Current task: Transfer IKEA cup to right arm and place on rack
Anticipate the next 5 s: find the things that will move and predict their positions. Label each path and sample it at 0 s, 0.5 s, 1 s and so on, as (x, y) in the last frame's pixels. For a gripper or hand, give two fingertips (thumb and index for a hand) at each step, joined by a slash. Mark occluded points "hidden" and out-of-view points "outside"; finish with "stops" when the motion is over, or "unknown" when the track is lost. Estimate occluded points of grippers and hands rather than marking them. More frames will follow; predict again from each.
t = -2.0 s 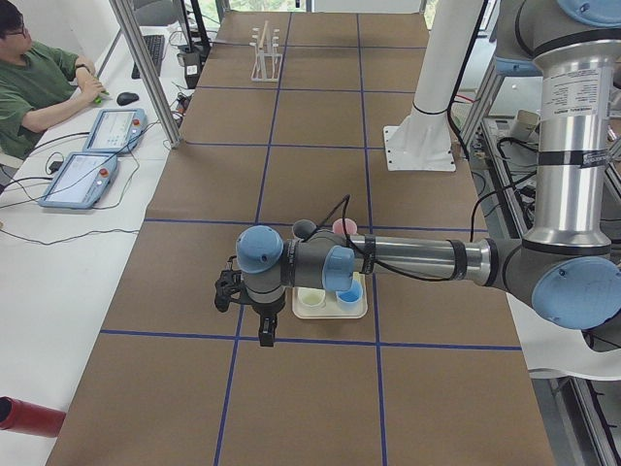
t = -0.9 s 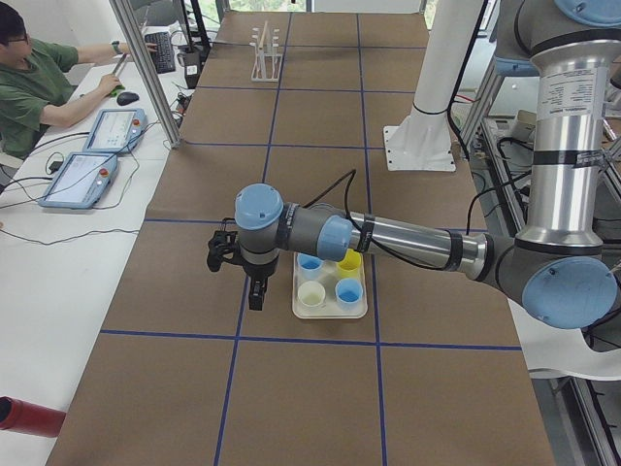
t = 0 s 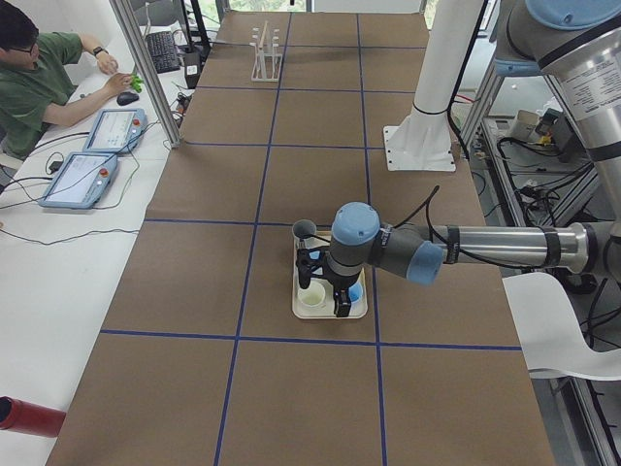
light blue cup: (348, 294) (348, 294) (348, 294) (348, 294) (348, 294) (348, 294) (348, 294) (348, 294) (351, 296) (350, 295) (306, 257)
hand on the left: (128, 76)/(135, 79) (115, 85)/(122, 90) (106, 92)/(112, 99) (106, 91)/(112, 98) (106, 91)/(112, 96) (107, 90)/(113, 94) (103, 91)/(109, 93) (95, 94)/(102, 93) stops
hand on the right: (105, 70)/(113, 75) (96, 85)/(104, 88) (90, 95)/(98, 98) (91, 94)/(100, 97) (94, 93)/(105, 94) (99, 90)/(113, 90) (101, 88)/(115, 89) (98, 88)/(111, 89) (98, 88)/(111, 89) (99, 89)/(110, 89) (96, 91)/(106, 93)
robot's left gripper: (337, 312)/(333, 279) (356, 313)/(350, 282) (351, 310)/(346, 280) (346, 314)/(342, 286) (350, 314)/(347, 290) (351, 315)/(350, 301) (351, 312)/(350, 300) (351, 307)/(350, 303) (353, 298)/(353, 297) (354, 303)/(354, 302) (315, 268)/(315, 268)

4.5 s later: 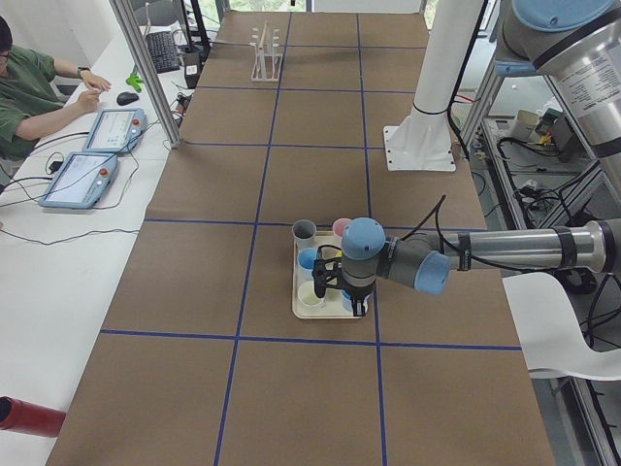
light blue cup: (353, 298) (309, 260) (265, 221) (237, 181) (235, 139) (237, 100) (242, 90) (247, 81) (249, 78) (252, 75) (255, 73)
hand on the left: (95, 92)/(102, 92) (93, 94)/(100, 95) (92, 96)/(98, 98) (91, 99)/(97, 103) (92, 101)/(97, 104) (92, 102)/(98, 105) (93, 102)/(99, 105) (93, 102)/(99, 105) (92, 102)/(99, 105) (91, 103)/(98, 105) (83, 89)/(89, 92)
hand on the right: (99, 88)/(111, 88) (96, 91)/(106, 93) (94, 93)/(102, 97) (93, 97)/(101, 102) (94, 99)/(102, 103) (95, 99)/(103, 103) (92, 98)/(100, 102) (90, 98)/(98, 101) (93, 98)/(101, 101) (95, 97)/(103, 100) (84, 83)/(90, 83)
robot's left gripper: (355, 304)/(355, 304) (319, 271)/(319, 270) (269, 229)/(269, 229) (248, 186)/(247, 186) (245, 133)/(244, 132) (249, 112)/(249, 111) (255, 102)/(254, 102) (257, 91)/(256, 90) (259, 87)/(259, 87) (262, 84)/(261, 84) (265, 84)/(265, 84)
robot's right gripper: (295, 8)/(294, 3) (290, 8)/(290, 3) (275, 21)/(275, 15) (261, 43)/(265, 40) (255, 53)/(263, 59) (254, 51)/(264, 64) (261, 61)/(271, 77) (259, 64)/(271, 81) stops

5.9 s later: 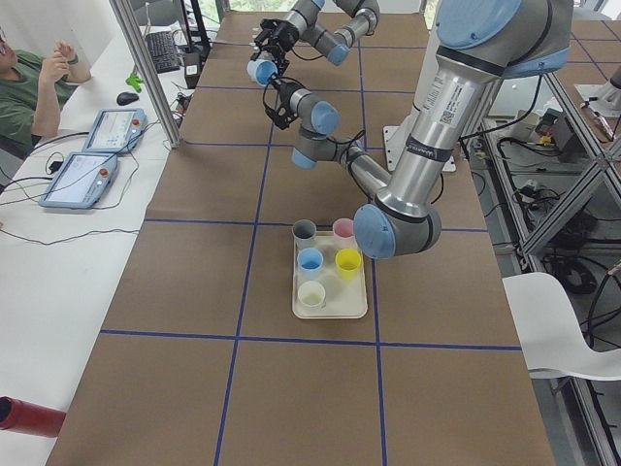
light blue cup: (261, 71) (260, 69) (259, 68) (257, 65) (251, 54) (259, 33) (269, 15) (283, 6) (284, 5) (283, 10) (282, 15)
hand on the right: (58, 50)/(57, 43) (61, 48)/(63, 40) (64, 45)/(69, 37) (67, 43)/(73, 34) (66, 44)/(67, 36) (65, 47)/(61, 40) (64, 50)/(58, 45) (66, 53)/(61, 50) (63, 52)/(54, 46) (64, 49)/(59, 43) (65, 47)/(65, 40)
robot's left gripper: (271, 80)/(270, 80) (272, 79)/(272, 78) (277, 81)/(270, 73) (283, 89)/(269, 70) (278, 103)/(266, 80) (263, 126)/(253, 98) (250, 163)/(244, 133) (246, 183)/(243, 152) (248, 188)/(245, 157) (248, 192)/(244, 162) (248, 196)/(244, 165)
robot's right gripper: (255, 62)/(268, 81) (255, 64)/(267, 81) (254, 69)/(265, 83) (247, 60)/(256, 74) (237, 50)/(245, 60) (247, 34)/(251, 35) (263, 14)/(266, 7) (276, 6)/outside (279, 5)/outside (279, 12)/(282, 5) (278, 17)/(281, 9)

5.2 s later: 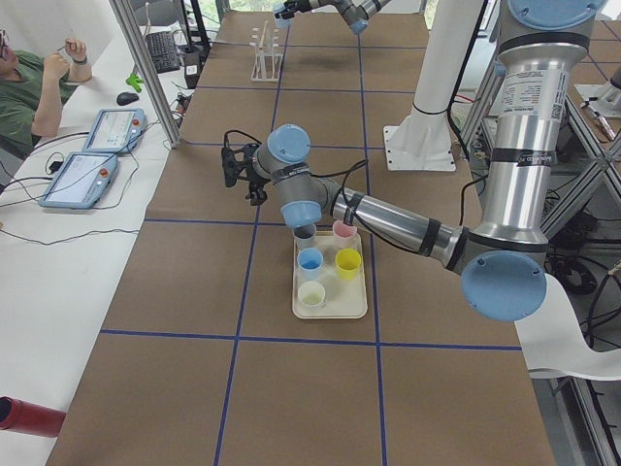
light blue cup: (281, 16) (279, 18) (277, 19) (275, 22) (276, 32) (278, 39) stops
hand on the left: (60, 54)/(66, 60) (62, 53)/(68, 57) (63, 52)/(69, 54) (64, 52)/(71, 52) (67, 52)/(73, 53) (66, 52)/(73, 55) (61, 52)/(68, 55) (63, 54)/(70, 56) (68, 55)/(75, 57) (74, 59)/(81, 61) (78, 64)/(84, 67)
hand on the right: (66, 47)/(67, 39) (67, 50)/(66, 43) (67, 53)/(65, 48) (68, 56)/(63, 51) (64, 53)/(57, 46) (63, 51)/(55, 44) (67, 54)/(60, 46) (69, 56)/(64, 49) (71, 59)/(66, 53) (71, 55)/(67, 48) (68, 45)/(65, 35)
robot's left gripper: (248, 197)/(244, 166) (248, 199)/(244, 168) (248, 199)/(244, 169) (248, 200)/(244, 169) (248, 200)/(244, 169) (249, 199)/(244, 169) (252, 210)/(250, 179) (277, 240)/(275, 210) (330, 259)/(327, 230) (355, 285)/(350, 257) (351, 290)/(347, 263)
robot's right gripper: (277, 17)/(280, 10) (271, 20)/(274, 12) (270, 22)/(273, 13) (271, 23)/(274, 14) (270, 24)/(274, 15) (270, 24)/(275, 13) (272, 21)/(275, 12) (281, 18)/(284, 16) (288, 21)/(290, 20) (288, 24)/(291, 24) (283, 24)/(287, 29)

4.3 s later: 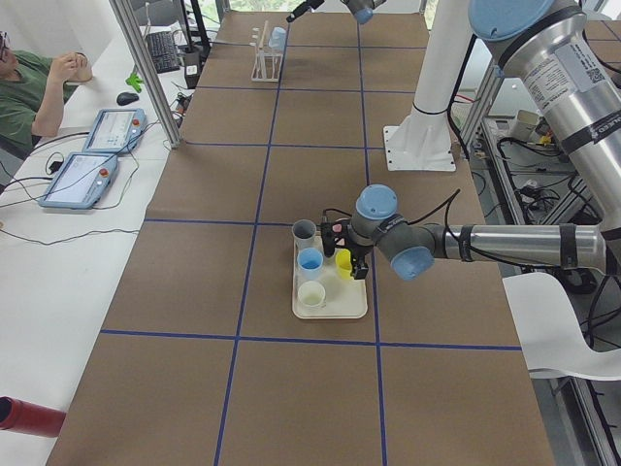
yellow cup: (348, 264) (348, 264) (348, 264) (348, 264) (348, 264) (352, 260) (358, 255) (333, 225) (306, 195) (277, 158) (267, 116)
hand on the left: (72, 56)/(79, 58) (78, 64)/(84, 67) (75, 60)/(82, 63) (70, 55)/(75, 56) (59, 54)/(57, 47) (57, 54)/(58, 49) (60, 54)/(66, 56) stops
hand on the right: (72, 60)/(68, 55) (69, 46)/(66, 36) (66, 49)/(60, 41) (65, 54)/(56, 49) (70, 52)/(66, 42) (71, 54)/(67, 45) (70, 58)/(64, 53) (89, 61)/(90, 58) (109, 64)/(117, 64) (124, 68)/(135, 70) (125, 64)/(135, 64)
robot's left gripper: (352, 274)/(348, 246) (353, 290)/(348, 263) (350, 288)/(345, 262) (352, 287)/(348, 260) (348, 285)/(346, 266) (349, 282)/(347, 271) (360, 264)/(360, 263) (361, 254)/(361, 253) (325, 215)/(324, 214) (282, 166)/(282, 166) (265, 125)/(264, 124)
robot's right gripper: (288, 23)/(291, 22) (285, 25)/(288, 28) (281, 24)/(286, 31) (281, 25)/(286, 32) (281, 26)/(286, 32) (282, 26)/(286, 33) (282, 27)/(286, 33) (282, 27)/(286, 33) (280, 28)/(285, 35) (275, 31)/(281, 40) (271, 33)/(277, 46)

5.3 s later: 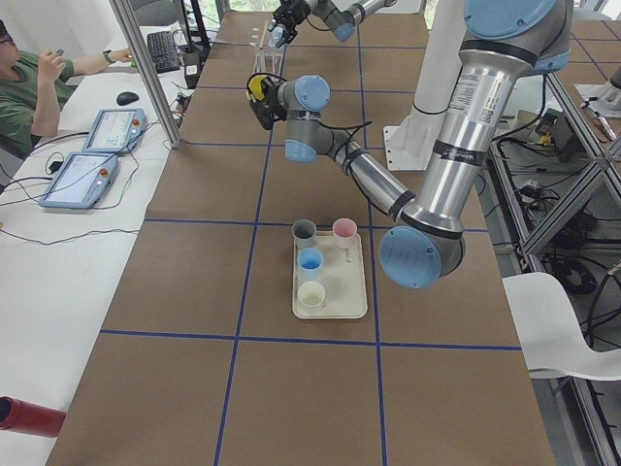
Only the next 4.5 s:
yellow cup: (260, 87) (263, 77) (265, 66) (268, 56) (270, 57) (273, 57) (274, 57) (276, 55) stops
green plastic tool: (135, 63) (123, 62) (112, 60) (101, 59) (95, 55) (89, 51) (85, 48) (83, 47) (79, 47) (76, 47)
hand on the left: (56, 55)/(62, 56) (67, 55)/(75, 58) (77, 55)/(87, 60) (86, 55)/(98, 62) (85, 56)/(94, 60) (83, 56)/(90, 59) (81, 56)/(88, 58) (80, 56)/(86, 58) (75, 56)/(83, 56) (71, 55)/(81, 55)
hand on the right: (125, 61)/(135, 60) (112, 62)/(120, 59) (99, 62)/(106, 57) (87, 62)/(92, 56) (83, 59)/(83, 54) (79, 56)/(74, 52) (76, 55)/(69, 51) (75, 56)/(68, 52) stops
robot's left gripper: (266, 102)/(266, 101) (279, 68)/(278, 67) (278, 66)/(277, 66) (276, 66)/(276, 66) (279, 69)/(278, 68) (280, 66)/(280, 66) (281, 65)/(281, 64) stops
robot's right gripper: (271, 33)/(278, 48) (271, 31)/(279, 49) (272, 30)/(281, 50) (273, 39)/(282, 59) (270, 42)/(279, 62) (267, 45)/(277, 65) stops

